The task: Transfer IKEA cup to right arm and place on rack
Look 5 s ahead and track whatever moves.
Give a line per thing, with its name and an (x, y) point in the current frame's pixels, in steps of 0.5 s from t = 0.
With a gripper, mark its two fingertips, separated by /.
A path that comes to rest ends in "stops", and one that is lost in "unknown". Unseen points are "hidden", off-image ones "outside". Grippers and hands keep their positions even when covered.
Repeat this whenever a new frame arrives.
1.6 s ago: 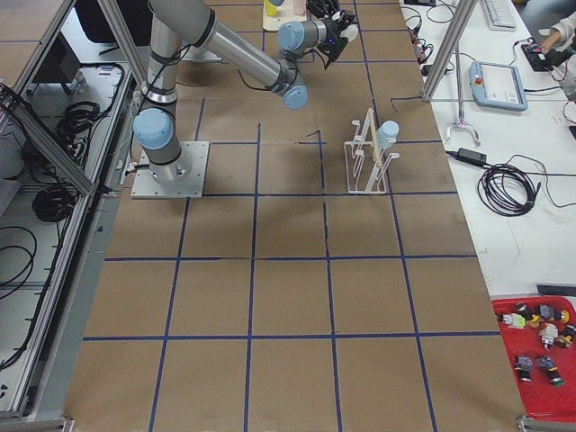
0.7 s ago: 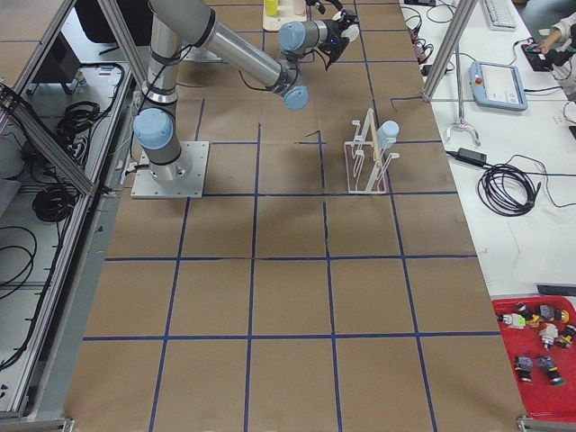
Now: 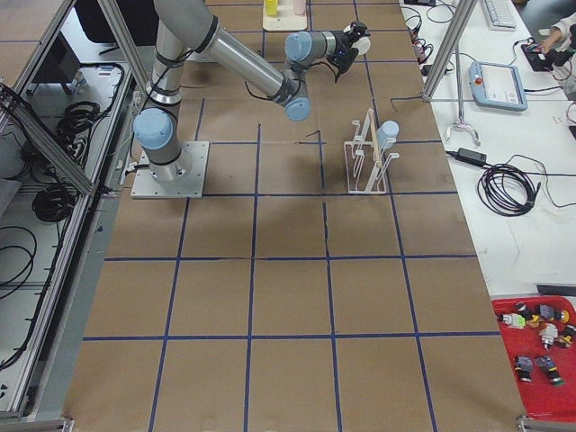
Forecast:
white cup: (361, 45) (372, 63) (383, 82) (391, 96) (397, 111) (403, 130) (407, 145) (403, 149) (400, 152) (396, 157) (392, 161)
robot's left gripper: outside outside/(339, 2) outside outside outside outside stops
robot's right gripper: (373, 38)/(363, 54) (384, 53)/(379, 72) (390, 70)/(392, 89) (396, 90)/(403, 105) (406, 113)/(413, 127) (414, 127)/(422, 141) (413, 135)/(419, 150) (408, 141)/(415, 156) (406, 141)/(412, 158) (404, 136)/(413, 157) (404, 117)/(412, 139)

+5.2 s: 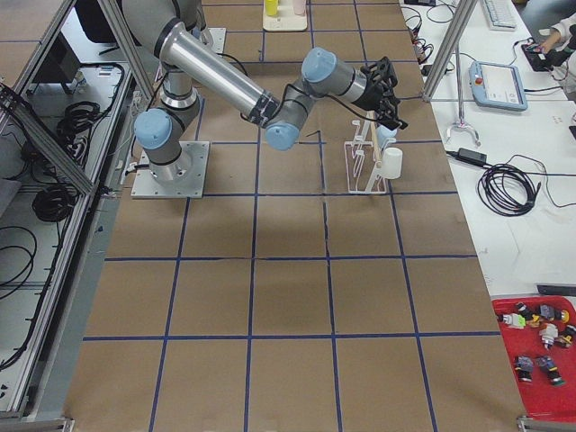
robot's right gripper: (401, 107)/(408, 129) (379, 95)/(384, 115) (341, 87)/(345, 108) (311, 79)/(313, 100) (304, 74)/(305, 91) (301, 58)/(301, 75) stops

